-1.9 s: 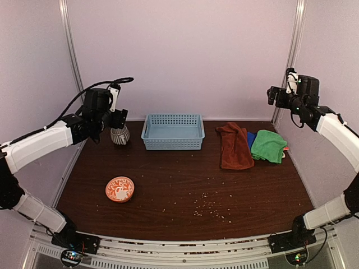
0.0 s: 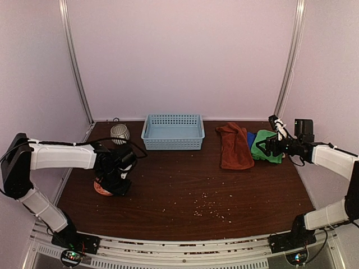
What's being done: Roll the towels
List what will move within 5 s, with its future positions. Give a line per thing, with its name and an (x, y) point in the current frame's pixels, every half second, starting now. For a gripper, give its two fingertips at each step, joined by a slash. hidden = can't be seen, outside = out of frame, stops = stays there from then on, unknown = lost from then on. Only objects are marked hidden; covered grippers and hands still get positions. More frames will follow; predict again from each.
rust-red towel: (235, 147) (235, 147) (235, 147) (235, 147) (229, 138) (220, 165) (227, 200) (238, 219) (238, 219) (238, 219) (218, 196)
orange patterned bowl: (107, 184) (100, 180) (98, 179) (98, 179) (98, 179) (98, 179) hidden hidden (98, 179) (98, 179) hidden
robot's left gripper: (121, 193)/(121, 193) (121, 184)/(121, 184) (154, 175)/(168, 179) (164, 174)/(178, 178) (166, 168)/(180, 172) (137, 151)/(154, 152) (144, 159)/(156, 163) (202, 214)/(205, 227) (221, 253)/(215, 267) (216, 254)/(216, 254) (176, 192)/(176, 192)
robot's right gripper: (257, 144)/(267, 139) (257, 145)/(266, 141) (251, 143)/(256, 142) (246, 151)/(250, 150) (238, 138)/(238, 138) (236, 91)/(236, 91) (253, 141)/(258, 136) (259, 201)/(258, 190) (261, 217)/(259, 207) (254, 205)/(254, 205) (255, 179)/(255, 178)

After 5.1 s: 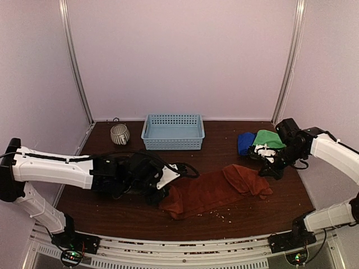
rust-red towel: (214, 191) (214, 192) (211, 193) (211, 193) (211, 193) (211, 193) (211, 193) (211, 193) (211, 193) (211, 193) (206, 191)
robot's left gripper: (169, 188)/(169, 188) (150, 185)/(150, 185) (148, 177)/(156, 186) (168, 202)/(173, 216) (169, 201)/(171, 209) (165, 182)/(165, 182) (165, 185)/(171, 198) (168, 200)/(170, 209) (168, 204)/(169, 207) (168, 192)/(168, 192) (148, 169)/(148, 169)
robot's right gripper: (259, 175)/(259, 174) (264, 176)/(264, 175) (269, 163)/(273, 160) (257, 171)/(260, 166) (257, 171)/(260, 167) (260, 178)/(263, 171) (263, 192)/(266, 183) (259, 191)/(263, 183) (261, 191)/(265, 182) (265, 186)/(266, 185) (273, 170)/(275, 168)

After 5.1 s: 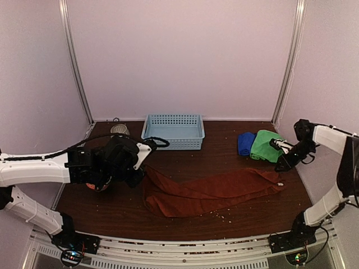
robot's left gripper: (143, 166)/(143, 166) (130, 160)/(130, 160) (127, 158)/(127, 158) (129, 159)/(129, 159) (130, 160)/(130, 160) stops
robot's right gripper: (276, 170)/(279, 168) (283, 168)/(286, 166) (271, 186)/(274, 180) (266, 183)/(269, 179) (265, 184)/(267, 181) (272, 168)/(272, 168) (281, 163)/(285, 160) (279, 188)/(281, 184) (277, 189)/(279, 186) (276, 183)/(280, 179) (273, 186)/(275, 183)

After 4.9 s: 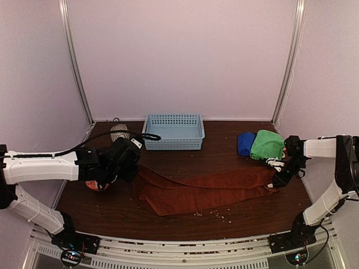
rust-red towel: (200, 188) (200, 188) (201, 181) (204, 156) (207, 157) (199, 190) (196, 192) (193, 186) (191, 180) (189, 180) (188, 184)
robot's left gripper: (131, 162)/(131, 162) (130, 162)/(130, 162) (128, 161)/(128, 161) (107, 124)/(107, 124) (98, 126)/(98, 126) (116, 155)/(116, 155) (128, 150)/(128, 150) (125, 149)/(125, 149) (115, 145)/(115, 145) (113, 145)/(113, 145) (116, 152)/(116, 152)
robot's right gripper: (273, 186)/(276, 182) (275, 179)/(276, 179) (279, 165)/(279, 165) (297, 116)/(297, 116) (318, 128)/(318, 127) (290, 161)/(290, 161) (273, 159)/(273, 159) (274, 159)/(274, 159) (268, 154)/(269, 154) (268, 156)/(268, 155) (268, 163)/(268, 162)

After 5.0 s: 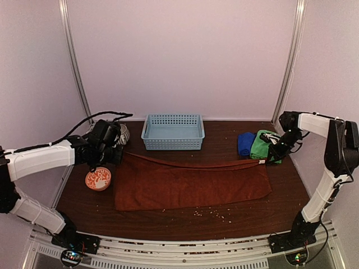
rust-red towel: (188, 184) (192, 189) (192, 190) (192, 191) (192, 192) (192, 193) (192, 193) (192, 193) (193, 193) (196, 189) (196, 189)
robot's left gripper: (116, 152)/(116, 152) (115, 171)/(115, 171) (114, 181)/(114, 181) (112, 186)/(112, 186) (109, 191)/(109, 191) (110, 201)/(110, 201) (109, 189)/(117, 193) (123, 179)/(128, 182) (128, 184)/(132, 186) (136, 175)/(139, 176) (120, 180)/(124, 182)
robot's right gripper: (268, 163)/(268, 162) (273, 174)/(273, 174) (275, 181)/(276, 181) (277, 187)/(277, 187) (278, 189)/(279, 189) (277, 194)/(277, 194) (276, 184)/(280, 180) (263, 175)/(266, 173) (270, 179)/(273, 177) (276, 174)/(279, 173) (262, 177)/(265, 175)

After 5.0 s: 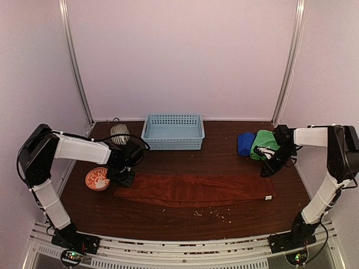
rust-red towel: (196, 189) (199, 186) (199, 186) stops
robot's left gripper: (120, 180)/(124, 182) (118, 183)/(122, 184) (118, 167)/(129, 171) (124, 165)/(135, 171) (124, 167)/(135, 173) (123, 170)/(134, 177) (121, 172)/(131, 179) (122, 174)/(132, 181) stops
robot's right gripper: (262, 175)/(265, 173) (269, 173)/(272, 172) (276, 166)/(279, 162) (283, 190)/(284, 187) (277, 194)/(277, 191) (275, 191)/(275, 188) (279, 178)/(279, 178) (276, 193)/(276, 187) (275, 191)/(275, 186) (275, 190)/(275, 185) (281, 183)/(281, 183)

